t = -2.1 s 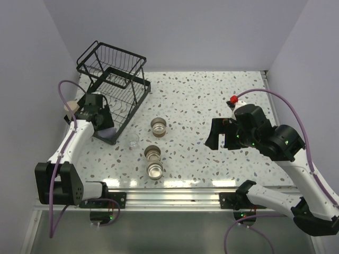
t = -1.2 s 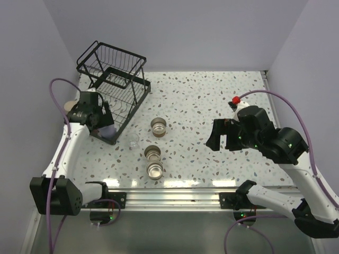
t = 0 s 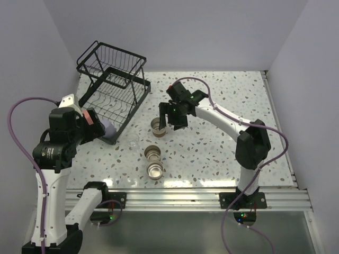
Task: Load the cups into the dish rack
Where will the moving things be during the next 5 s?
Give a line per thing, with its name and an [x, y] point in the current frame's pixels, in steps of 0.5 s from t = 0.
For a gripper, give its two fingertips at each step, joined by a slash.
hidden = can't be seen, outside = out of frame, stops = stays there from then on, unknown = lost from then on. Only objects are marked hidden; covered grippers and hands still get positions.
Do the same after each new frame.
cream metal cup with brown band: [158, 127] [158, 127] [159, 129] [153, 117] [144, 101] [144, 99] [139, 104] [134, 109] [133, 106] [133, 94] [126, 78]
robot's left gripper: [84, 133]/[104, 126] [86, 135]/[105, 127] [85, 135]/[103, 127] [92, 125]/[111, 119] [120, 107]/[129, 110] [126, 107]/[130, 110] [127, 106]/[129, 110] [128, 106]/[129, 110] [128, 107]/[129, 110] [126, 101]/[130, 103] [112, 67]/[123, 64]
robot's right gripper: [160, 129]/[174, 129] [162, 127]/[171, 127] [166, 129]/[167, 129] [165, 117]/[166, 117] [151, 106]/[152, 106] [150, 101]/[150, 102] [146, 109]/[146, 109] [141, 114]/[141, 114] [139, 114]/[139, 114] [141, 115]/[147, 123] [169, 121]/[179, 124]

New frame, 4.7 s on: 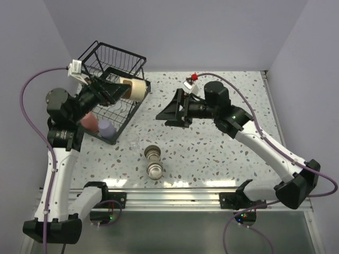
cream metal cup with brown band: [132, 89] [120, 69] [108, 55] [102, 61] [99, 60] [98, 60] stops
robot's left gripper: [122, 86]/[129, 85] [104, 54]/[118, 51] [96, 51]/[110, 48] [92, 58]/[105, 55] [87, 57]/[101, 53] [83, 57]/[101, 52] [66, 44]/[87, 35] [82, 106]/[102, 97] [94, 140]/[112, 131] [96, 145]/[114, 137] [99, 143]/[117, 135]
robot's right gripper: [156, 118]/[165, 123] [173, 125]/[184, 128] [179, 123]/[192, 125] [182, 120]/[196, 121] [184, 119]/[198, 121] [185, 118]/[199, 120] [184, 123]/[198, 124] [163, 154]/[177, 148] [156, 152]/[166, 148] [158, 152]/[163, 150] [159, 152]/[161, 151]

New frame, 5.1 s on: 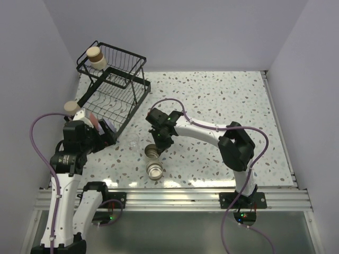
cream metal cup with brown band: [153, 153] [156, 144] [170, 117] [171, 110] [171, 103] [167, 104] [162, 105] [160, 105] [156, 95] [141, 59] [123, 59]
robot's left gripper: [100, 143]/[117, 135] [101, 140]/[118, 133] [111, 121]/[126, 115] [141, 113]/[147, 110] [157, 108]/[158, 107] [157, 106]/[158, 105] [157, 107]/[156, 106] [157, 106]/[156, 105] [155, 101]/[157, 100] [131, 57]/[141, 55] [107, 49]/[122, 48]
robot's right gripper: [160, 152]/[160, 152] [163, 142]/[164, 142] [180, 119]/[180, 119] [177, 117]/[177, 118] [176, 110]/[176, 110] [171, 112]/[171, 112] [166, 112]/[167, 113] [165, 112]/[165, 113] [165, 110]/[169, 124] [174, 117]/[180, 128] [177, 121]/[184, 131]

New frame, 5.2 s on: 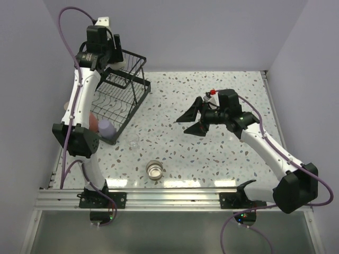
cream metal cup with brown band: [117, 59] [115, 64] stops
cream metal cup with brown band: [155, 170] [155, 170] [155, 170] [155, 170] [155, 170] [155, 170] [155, 170] [157, 166] [174, 131] [191, 104] [198, 95]
robot's left gripper: [105, 56]/[120, 55] [103, 61]/[117, 60] [102, 62]/[116, 61] [99, 59]/[118, 57] [81, 53]/[104, 48] [78, 89]/[101, 84] [82, 117]/[104, 111] [84, 119]/[106, 113] [88, 114]/[110, 109] [124, 85]/[137, 83] [163, 87]/[171, 87]
robot's right gripper: [177, 121]/[184, 131] [177, 121]/[184, 131] [179, 119]/[186, 129] [179, 120]/[186, 130] [167, 129]/[180, 129] [156, 169]/[168, 159] [146, 180]/[156, 169] [148, 177]/[151, 174] [149, 158]/[150, 157] [189, 99]/[190, 99] [197, 89]/[197, 89]

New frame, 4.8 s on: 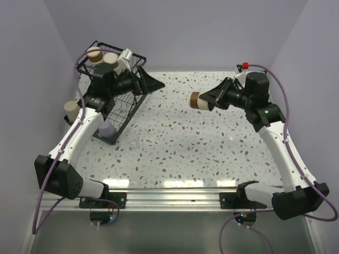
cream metal cup with brown band: [201, 101] [192, 82] [181, 87] [172, 89] [173, 91] [174, 93] [155, 64] [136, 58] [124, 57] [124, 64] [125, 68]
robot's left gripper: [155, 85]/[164, 84] [167, 89]/[171, 90] [170, 89]/[170, 91] [171, 89]/[172, 92] [170, 90]/[172, 92] [170, 89]/[171, 91] [146, 60]/[153, 60] [118, 53]/[132, 53] [111, 53]/[126, 53] [115, 59]/[130, 59] [117, 64]/[131, 65]
robot's right gripper: [200, 96]/[201, 97] [196, 78]/[196, 78] [182, 83]/[182, 83] [174, 85]/[174, 86] [175, 87]/[175, 88] [176, 89]/[176, 89] [182, 93]/[189, 102] [187, 111]/[196, 120] [187, 114]/[196, 123] stops

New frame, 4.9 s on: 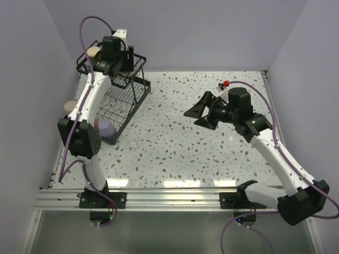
clear glass cup: [133, 141] [133, 141] [133, 141] [133, 141] [133, 141] [133, 141] [133, 141] [138, 138] [163, 119] [172, 105] [170, 96]
robot's left gripper: [117, 64]/[131, 65] [114, 62]/[133, 64] [113, 62]/[133, 62] [93, 85]/[115, 81] [100, 118]/[119, 114] [102, 126]/[121, 121] [100, 128]/[120, 124] [101, 128]/[120, 124] [113, 121]/[131, 119] [144, 123]/[154, 119] [152, 110]/[157, 107]
robot's right gripper: [185, 114]/[195, 122] [185, 115]/[195, 122] [184, 114]/[194, 122] [153, 117]/[166, 118] [136, 133]/[149, 131] [136, 139]/[147, 138] [138, 141]/[144, 140] [141, 141]/[142, 141] [177, 121]/[177, 121] [177, 110]/[178, 110] [174, 100]/[174, 101]

